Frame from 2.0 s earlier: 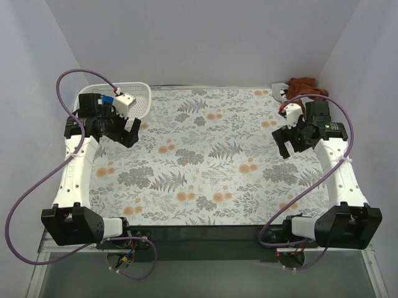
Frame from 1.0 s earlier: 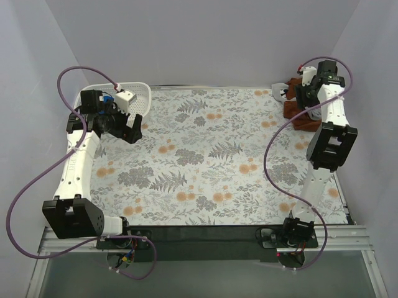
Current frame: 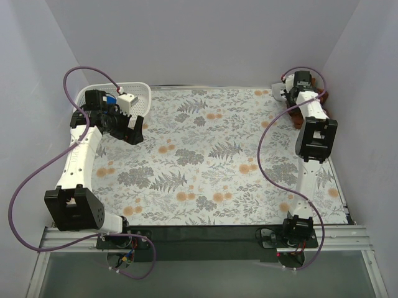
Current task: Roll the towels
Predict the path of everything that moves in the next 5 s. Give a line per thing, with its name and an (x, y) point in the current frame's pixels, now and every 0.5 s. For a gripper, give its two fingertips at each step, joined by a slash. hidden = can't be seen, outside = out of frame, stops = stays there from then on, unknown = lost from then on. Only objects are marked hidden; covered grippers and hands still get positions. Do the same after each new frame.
rust-brown towel: (305, 113) (300, 108) (296, 103) (284, 108) (241, 153) (223, 171) (223, 171) (220, 172) (215, 175) (211, 178) (211, 178)
robot's left gripper: (125, 130)/(144, 139) (125, 129)/(144, 137) (125, 128)/(144, 137) (129, 125)/(147, 135) (144, 132)/(156, 148) (177, 153)/(179, 170) (194, 143)/(197, 160) (195, 151)/(196, 157) (165, 172)/(166, 177) (161, 150)/(168, 159) (164, 161)/(168, 175)
robot's right gripper: (298, 110)/(298, 109) (333, 60)/(334, 60) (336, 65)/(337, 65) (278, 87)/(279, 86) (234, 161)/(242, 151) (245, 144)/(254, 138) (237, 141)/(248, 135) (248, 148)/(249, 148) (262, 162)/(262, 162) (263, 167)/(271, 161) (259, 158)/(267, 151)

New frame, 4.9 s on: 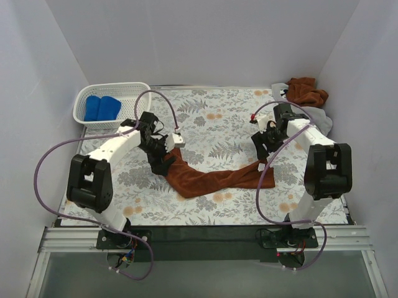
rust-brown towel: (211, 178) (211, 178) (214, 176) (215, 174) (211, 171) (211, 171) (211, 171) (212, 169) (215, 160) (218, 152) (221, 150)
robot's left gripper: (164, 161)/(167, 175) (178, 179)/(173, 195) (177, 191)/(176, 193) (181, 172)/(180, 174) (165, 145)/(168, 153) (184, 155)/(189, 166) (190, 169)/(194, 180) (189, 171)/(191, 179) (185, 169)/(186, 170) (175, 154)/(176, 156) (150, 129)/(152, 130)
robot's right gripper: (259, 158)/(267, 151) (259, 158)/(260, 158) (263, 151)/(263, 151) (271, 145)/(271, 145) (267, 147)/(268, 147) (268, 146)/(269, 146) (269, 147)/(269, 147) (269, 147)/(270, 146) (270, 147)/(270, 146) (276, 145)/(277, 144) (295, 130)/(296, 130)

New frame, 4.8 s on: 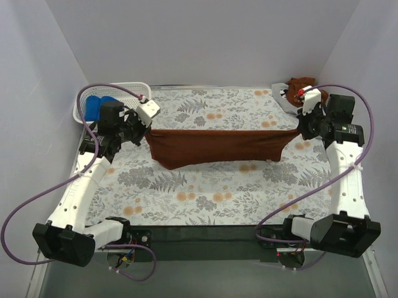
rust-brown towel: (220, 147) (221, 156) (222, 165) stops
robot's left gripper: (147, 128)/(149, 130) (142, 134)/(144, 136) (156, 137)/(157, 138) (137, 117)/(144, 122) (160, 140)/(162, 143) (160, 169)/(162, 173) (152, 186)/(153, 189) (157, 145)/(161, 153) (160, 122)/(165, 130) (162, 125)/(166, 132) (165, 129)/(165, 131)
robot's right gripper: (299, 128)/(299, 128) (312, 131)/(313, 130) (296, 131)/(297, 131) (284, 128)/(296, 124) (283, 156)/(287, 154) (283, 178)/(286, 177) (283, 182)/(286, 180) (278, 154)/(284, 149) (283, 123)/(291, 119) (279, 140)/(285, 137) (282, 142)/(286, 141)

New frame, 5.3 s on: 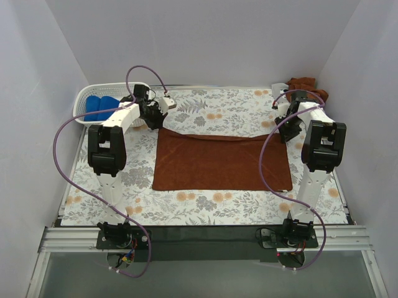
robot's left gripper: (161, 127)/(162, 128) (157, 123)/(159, 126) (157, 125)/(161, 130) (159, 173)/(161, 176) (157, 177)/(158, 180) (153, 182)/(154, 184) (157, 157)/(160, 164) (158, 127)/(162, 133) (160, 122)/(164, 128) (157, 124)/(162, 130) (156, 130)/(159, 134)
robot's right gripper: (283, 142)/(287, 141) (282, 140)/(288, 138) (285, 134)/(290, 131) (283, 188)/(286, 187) (285, 189)/(287, 187) (286, 190)/(288, 188) (277, 172)/(290, 160) (283, 127)/(289, 124) (279, 131)/(284, 130) (279, 132)/(279, 132) (278, 132)/(279, 132)

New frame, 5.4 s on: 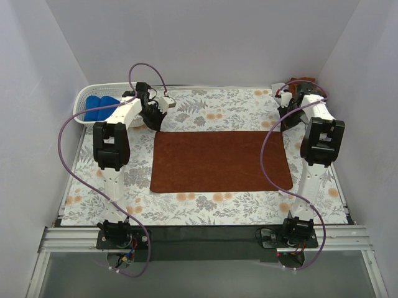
rust-brown towel: (220, 161) (221, 162) (221, 162) (221, 165) (221, 171) (221, 171) (221, 171) (221, 172) (220, 173) stops
robot's left gripper: (159, 130)/(160, 131) (160, 126)/(160, 127) (157, 132)/(158, 133) (154, 141)/(155, 143) (151, 161)/(152, 162) (151, 169)/(151, 171) (151, 170)/(152, 171) (151, 170)/(152, 171) (151, 170)/(152, 171) (149, 175)/(149, 176) (149, 186)/(149, 187)
robot's right gripper: (281, 131)/(281, 131) (282, 126)/(282, 125) (287, 124)/(287, 124) (289, 136)/(289, 135) (293, 155)/(293, 155) (297, 163)/(297, 163) (288, 172)/(294, 169) (285, 170)/(289, 169) (288, 167)/(289, 167) (291, 173)/(291, 172) (289, 184)/(290, 184)

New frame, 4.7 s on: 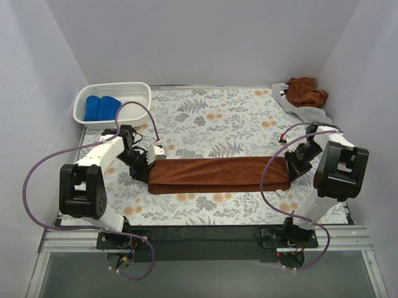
robot's left gripper: (148, 181)/(148, 183) (149, 186)/(149, 188) (147, 180)/(148, 181) (147, 192)/(148, 193) (147, 180)/(148, 182) (147, 192)/(147, 194) (147, 193)/(148, 194) (149, 188)/(149, 189) (150, 198)/(150, 203) (157, 176)/(159, 181) (159, 180)/(160, 181)
robot's right gripper: (290, 181)/(290, 181) (289, 184)/(290, 184) (293, 178)/(293, 177) (291, 186)/(292, 186) (295, 177)/(296, 177) (293, 188)/(293, 188) (293, 188)/(293, 188) (295, 181)/(295, 181) (291, 185)/(299, 183) (289, 163)/(293, 162) (280, 173)/(283, 173)

